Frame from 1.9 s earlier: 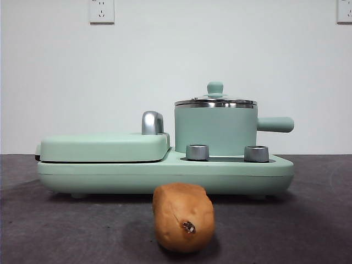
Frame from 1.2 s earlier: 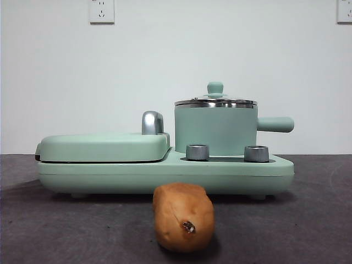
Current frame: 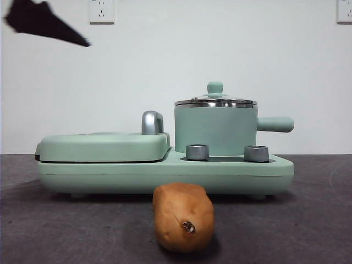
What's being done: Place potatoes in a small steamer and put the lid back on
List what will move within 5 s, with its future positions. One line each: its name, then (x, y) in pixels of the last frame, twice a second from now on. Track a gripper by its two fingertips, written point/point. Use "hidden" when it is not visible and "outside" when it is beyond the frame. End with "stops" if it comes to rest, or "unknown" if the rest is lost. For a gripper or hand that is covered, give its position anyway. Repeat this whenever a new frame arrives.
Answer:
glass lid with green knob: (216, 97) (216, 97) (216, 97) (216, 97) (216, 97) (216, 97) (216, 97) (217, 97) (218, 94) (200, 42) (164, 0)
left gripper: (90, 45)/(114, 0) (151, 42)/(182, 0) (175, 53)/(209, 25) (178, 56)/(212, 38) (201, 75)/(232, 63) (208, 81)/(239, 72) (210, 92)/(235, 89) (214, 93)/(227, 92) (217, 91)/(229, 90) (198, 30)/(212, 26) outside

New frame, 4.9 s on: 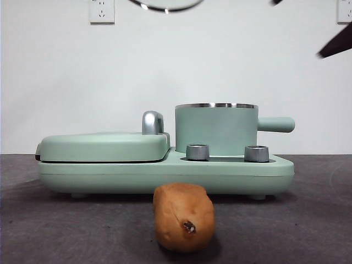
glass lid with green knob: (164, 0) hidden hidden (80, 0) (80, 0) (79, 0) (87, 0) (144, 23) (195, 61) (216, 89) (219, 95)
brown potato: (184, 217) (184, 217) (184, 217) (187, 214) (212, 90) hidden hidden hidden hidden hidden hidden
left gripper: outside outside outside outside outside outside outside (167, 25)/(184, 16) (190, 53)/(205, 47) (212, 83)/(226, 80) (216, 90)/(230, 88)
right gripper: (272, 4)/(318, 56) (176, 73)/(240, 111) (142, 188)/(224, 199) (159, 213)/(208, 206) (195, 88)/(228, 87) (205, 101)/(226, 101) (218, 71)/(255, 76) outside outside outside outside

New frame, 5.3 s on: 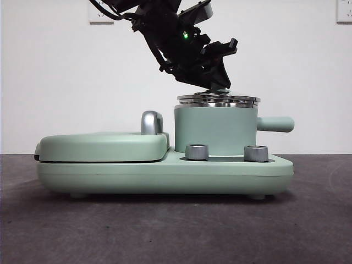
left gripper: (216, 90)/(230, 88) (217, 92)/(231, 90) (216, 93)/(230, 91) (213, 93)/(227, 91) (212, 93)/(225, 91) (212, 93)/(226, 91) (212, 94)/(226, 92) (211, 94)/(226, 93) (205, 92)/(232, 90) (186, 62)/(225, 54) (147, 1)/(190, 0)

